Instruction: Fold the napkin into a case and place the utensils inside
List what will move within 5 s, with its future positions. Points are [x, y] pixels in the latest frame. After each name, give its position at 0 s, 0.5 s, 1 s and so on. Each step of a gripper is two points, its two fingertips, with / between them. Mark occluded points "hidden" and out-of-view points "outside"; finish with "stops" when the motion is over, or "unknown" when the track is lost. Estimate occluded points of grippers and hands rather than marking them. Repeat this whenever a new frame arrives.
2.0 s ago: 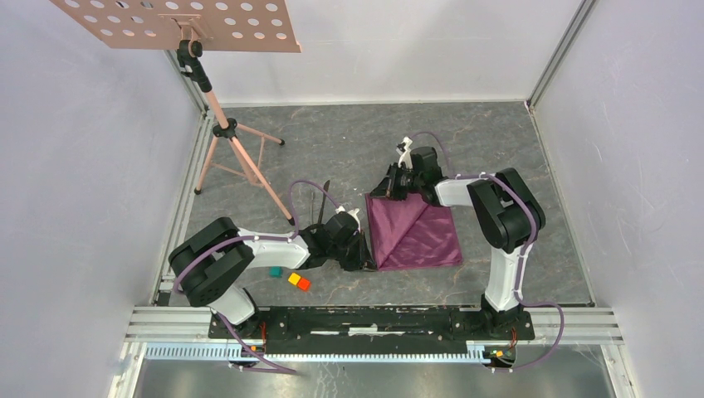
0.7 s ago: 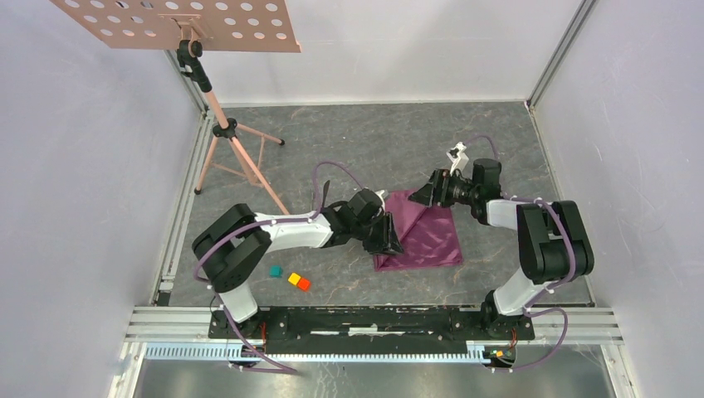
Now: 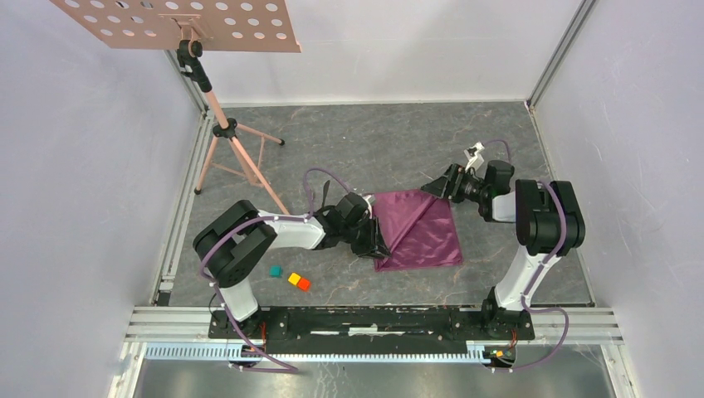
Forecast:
robot's left gripper: [384, 256]/[389, 255] [383, 256]/[389, 255] [388, 233]/[402, 231] [370, 204]/[383, 204] [365, 202]/[371, 202] [368, 203]/[369, 203] [364, 205]/[373, 205] [381, 198]/[384, 198] [377, 200]/[379, 200] stops
robot's right gripper: [422, 188]/[433, 190] [436, 164]/[450, 166] [406, 204]/[425, 198] [422, 248]/[429, 246] [426, 252]/[428, 252] [435, 249]/[435, 249] [424, 232]/[436, 230] [381, 237]/[387, 235] [378, 249]/[383, 247] [377, 259]/[382, 258] [382, 278]/[386, 274]

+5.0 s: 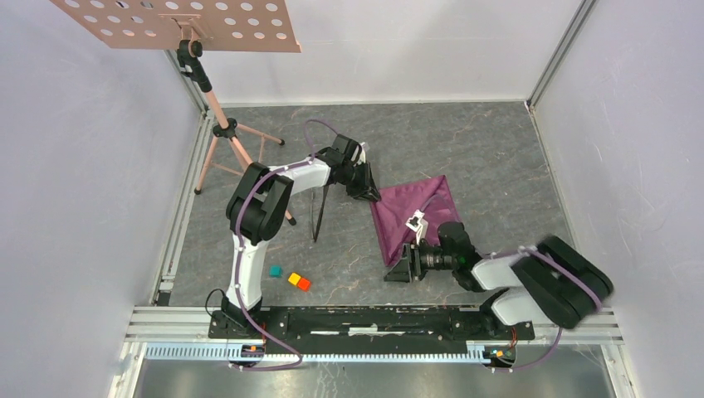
robot's left gripper: [377, 199]/[379, 198] [368, 176]/[381, 172] [327, 230]/[343, 229] [320, 237]/[336, 237] [320, 245]/[338, 245] [321, 249]/[338, 247] [321, 249]/[337, 247] [321, 249]/[337, 247] [320, 249]/[337, 248] [319, 252]/[338, 248] [337, 251]/[354, 236]
robot's right gripper: [384, 278]/[389, 273] [416, 239]/[428, 235] [419, 241]/[422, 241] [424, 244]/[431, 242] [424, 248]/[439, 242] [395, 267]/[407, 258] [395, 272]/[402, 266] [396, 273]/[403, 268] [396, 274]/[403, 268] [397, 267]/[397, 267] [394, 267]/[394, 267]

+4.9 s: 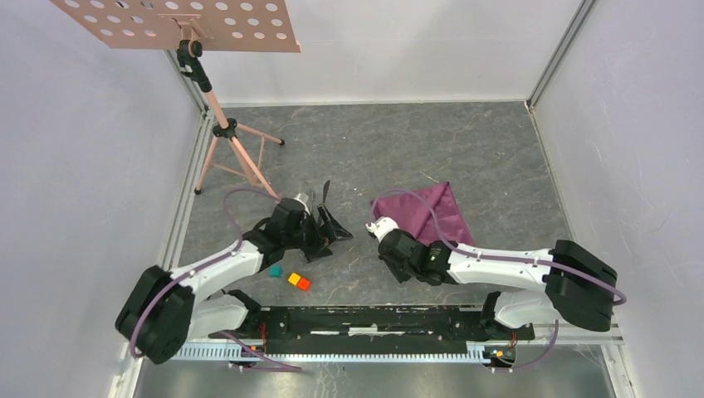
purple cloth napkin: [424, 229] [422, 229] [421, 229] [420, 229] [421, 229] [422, 228] [422, 228] [422, 228] [413, 231] [384, 243] [355, 254]
robot's left gripper: [332, 251]/[350, 237] [363, 241]/[376, 225] [372, 228]/[382, 214] [377, 219]/[383, 212] [378, 214]/[378, 214] [379, 214]/[379, 214] [378, 214]/[378, 214] [378, 215]/[378, 215] [369, 213]/[369, 213] [304, 214]/[304, 214] [378, 215]/[378, 215]
robot's right gripper: [395, 268]/[395, 268] [395, 268]/[395, 268] [394, 263]/[394, 263] [396, 264]/[396, 264] [396, 267]/[396, 267] [387, 268]/[398, 258] [389, 268]/[397, 261] [391, 268]/[393, 266] [390, 267]/[390, 267] [325, 289]/[325, 289] [392, 272]/[392, 272]

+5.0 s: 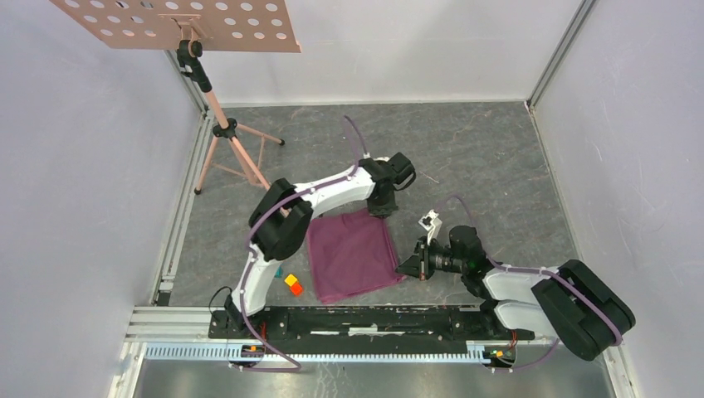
purple cloth napkin: [353, 255] [365, 239] [365, 239] [370, 240] [374, 243] stops
robot's left gripper: [382, 214]/[382, 214] [394, 201]/[412, 200] [361, 209]/[385, 209] [338, 234]/[361, 235] [339, 235]/[362, 234] [338, 212]/[360, 207] [337, 210]/[358, 205] [334, 210]/[355, 205] [334, 208]/[356, 203] [335, 213]/[356, 208] [334, 213]/[356, 209]
robot's right gripper: [394, 271]/[394, 271] [405, 267]/[415, 261] [402, 269]/[417, 262] [412, 268]/[414, 267] [414, 268]/[429, 262] [403, 216]/[418, 212] [402, 209]/[411, 207] [411, 205]/[411, 205] [408, 210]/[419, 207] [412, 259]/[423, 254] [418, 265]/[421, 264]

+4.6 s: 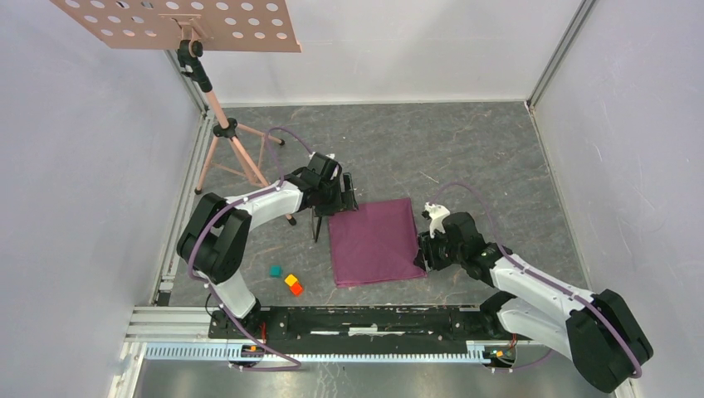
purple cloth napkin: [376, 243] [377, 243] [378, 242] [379, 242] [380, 242] [384, 241] [391, 238] stops
robot's left gripper: [335, 213]/[356, 208] [334, 212]/[356, 209] [338, 214]/[360, 211] [346, 234]/[369, 235] [331, 237]/[355, 238] [324, 237]/[349, 238] [322, 237]/[346, 237] [312, 233]/[337, 233] [278, 225]/[302, 222] [268, 229]/[291, 226] [261, 231]/[284, 228]
robot's right gripper: [414, 262]/[423, 258] [421, 265]/[422, 265] [422, 265]/[426, 265] [415, 258]/[431, 254] [412, 231]/[425, 227] [415, 224]/[419, 223] [426, 220]/[430, 219] [411, 198]/[433, 188] [351, 274]/[370, 263] [348, 278]/[362, 270] [354, 277]/[362, 272]

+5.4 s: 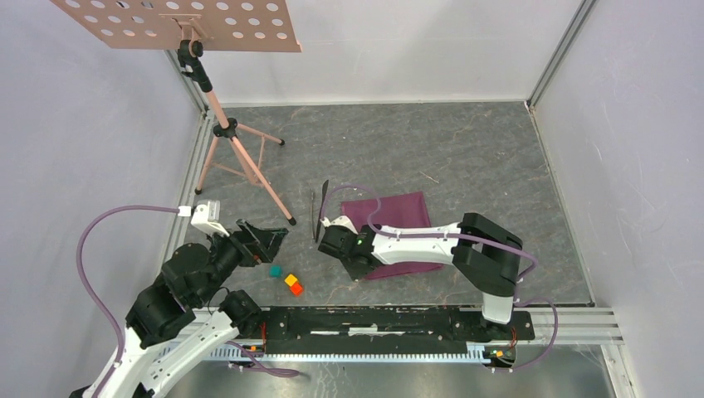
purple cloth napkin: [391, 236] [394, 235] [397, 234] [398, 233] [398, 233] [398, 233] [400, 233] stops
robot's left gripper: [261, 230]/[285, 228] [307, 235]/[332, 227] [339, 230]/[356, 215] [350, 223]/[354, 219] [353, 218]/[358, 213] [346, 223]/[353, 216] [355, 213]/[355, 213] [375, 207]/[375, 207] [385, 207]/[385, 207] stops
robot's right gripper: [361, 271]/[361, 271] [369, 266]/[369, 266] [381, 265]/[381, 265] [384, 264]/[384, 264] [385, 265]/[385, 265] [385, 265]/[385, 265] [387, 267]/[387, 267] [399, 268]/[399, 268] [404, 269]/[404, 269] [407, 265]/[410, 264] [405, 256]/[421, 250]

